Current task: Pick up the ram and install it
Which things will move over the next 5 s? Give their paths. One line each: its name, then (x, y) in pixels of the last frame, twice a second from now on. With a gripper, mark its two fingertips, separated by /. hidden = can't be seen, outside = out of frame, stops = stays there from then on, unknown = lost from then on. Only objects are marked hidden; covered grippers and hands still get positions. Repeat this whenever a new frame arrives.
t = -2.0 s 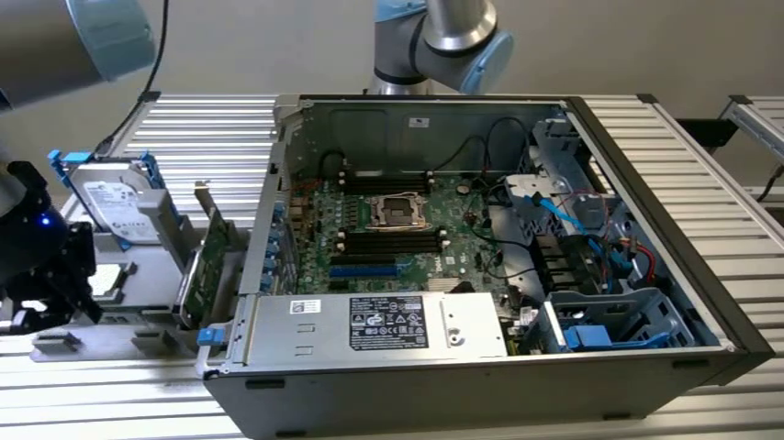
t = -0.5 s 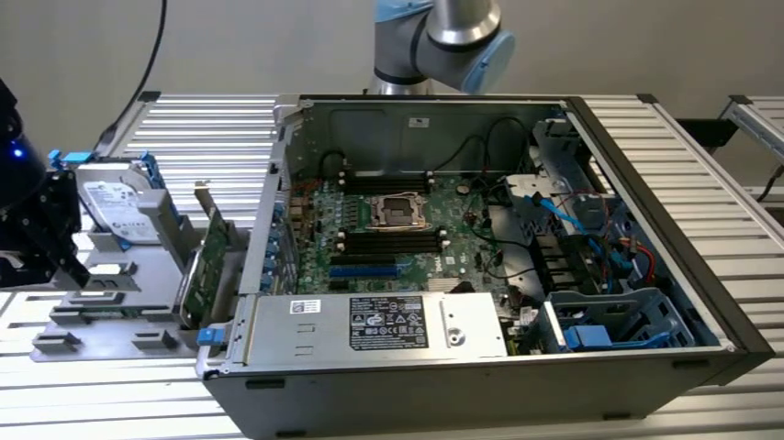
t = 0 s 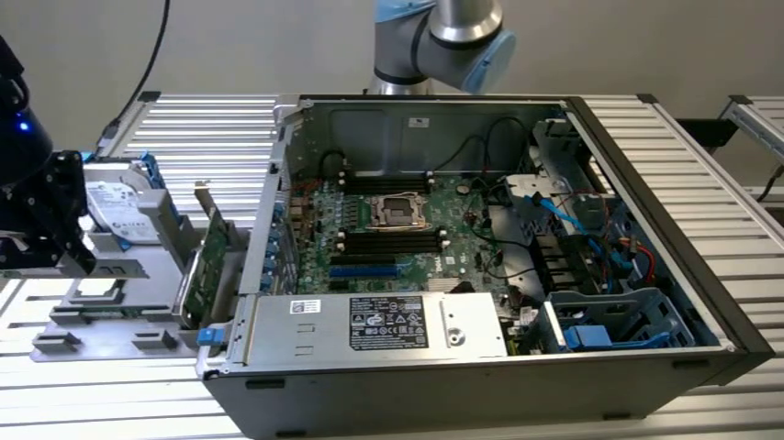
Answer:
green RAM stick: (60, 269) (80, 257) (102, 246) (115, 236) (129, 225) (143, 215) (157, 205) (177, 203) (196, 201) (216, 198) (236, 196)
gripper: (84, 268)/(82, 271) (99, 257)/(98, 260) (111, 244)/(110, 247) (124, 231)/(122, 234) (139, 220)/(137, 223) (157, 210)/(156, 213) (177, 203)/(175, 206) (195, 200)/(194, 203) (214, 198)/(214, 202) (235, 196)/(234, 199) (253, 194)/(252, 197)

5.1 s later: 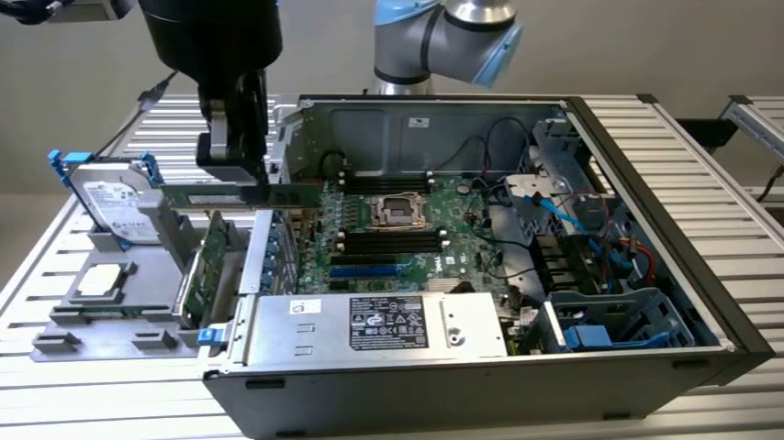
green RAM stick: (240, 196) (259, 192) (282, 187) (305, 181) (328, 176) (349, 170) (368, 166) (382, 163) (391, 161) (397, 160) (398, 162)
gripper: (256, 194)/(255, 197) (272, 192)/(271, 195) (295, 186)/(295, 188) (317, 180)/(317, 182) (338, 174)/(338, 176) (358, 169)/(359, 171) (378, 164)/(378, 166) (394, 160)/(394, 163) (402, 158)/(402, 160) stops

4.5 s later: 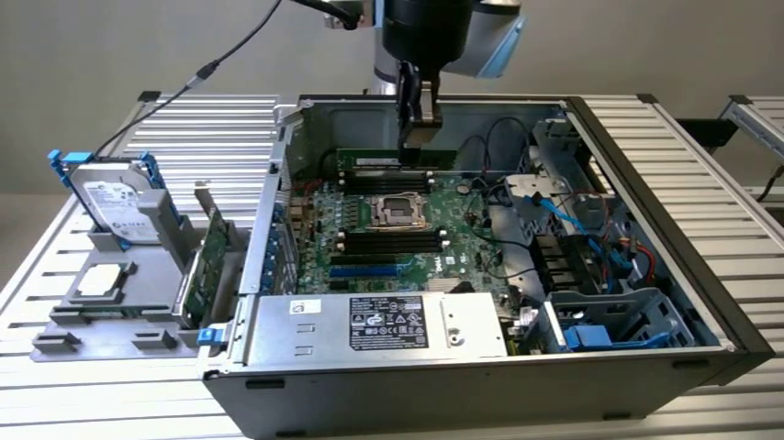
green RAM stick: (397, 160) (398, 162) (398, 164) (399, 169) (399, 175) (399, 179) (399, 181) (399, 181) (399, 182) (397, 186) (396, 190)
gripper: (406, 157)/(406, 159) (407, 158)/(407, 160) (407, 161)/(408, 163) (408, 167)/(409, 169) (409, 172)/(409, 174) (409, 178)/(409, 180) (409, 179)/(409, 181) (409, 179)/(409, 181) (409, 179)/(409, 181) (408, 182)/(408, 184) (405, 188)/(406, 190)

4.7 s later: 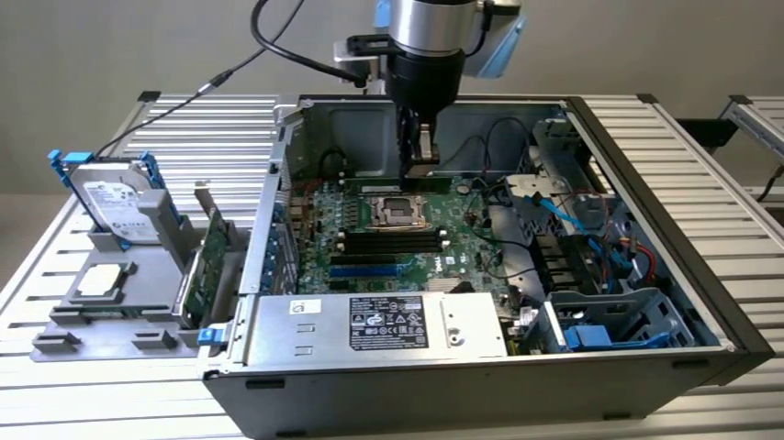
green RAM stick: (397, 187) (396, 192) (395, 197) (393, 202) (393, 207) (392, 212) (392, 218) (393, 224) (393, 229) stops
gripper: (407, 184)/(407, 186) (405, 190)/(405, 192) (403, 195)/(404, 197) (402, 200)/(403, 202) (402, 205)/(402, 207) (401, 210)/(401, 212) (401, 215)/(401, 217) (401, 222)/(401, 224) (401, 227)/(402, 229) stops

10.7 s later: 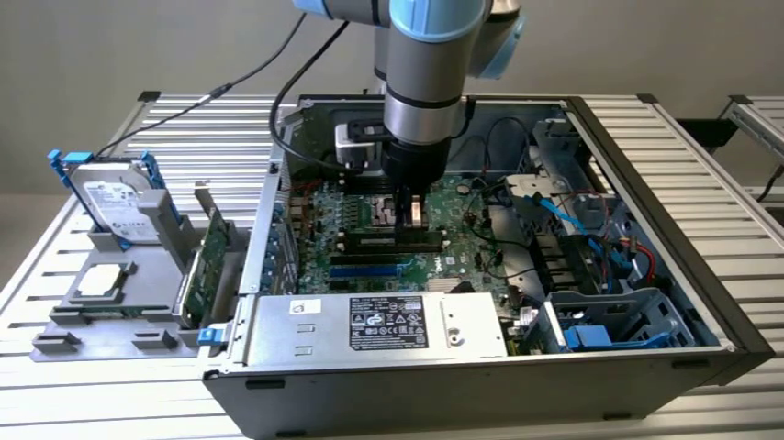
gripper: (402, 238)/(402, 240) (402, 239)/(402, 241) (402, 239)/(402, 242) (401, 232)/(403, 246) (400, 220)/(404, 239) (399, 215)/(402, 235) (399, 219)/(401, 232) (400, 225)/(400, 226) stops

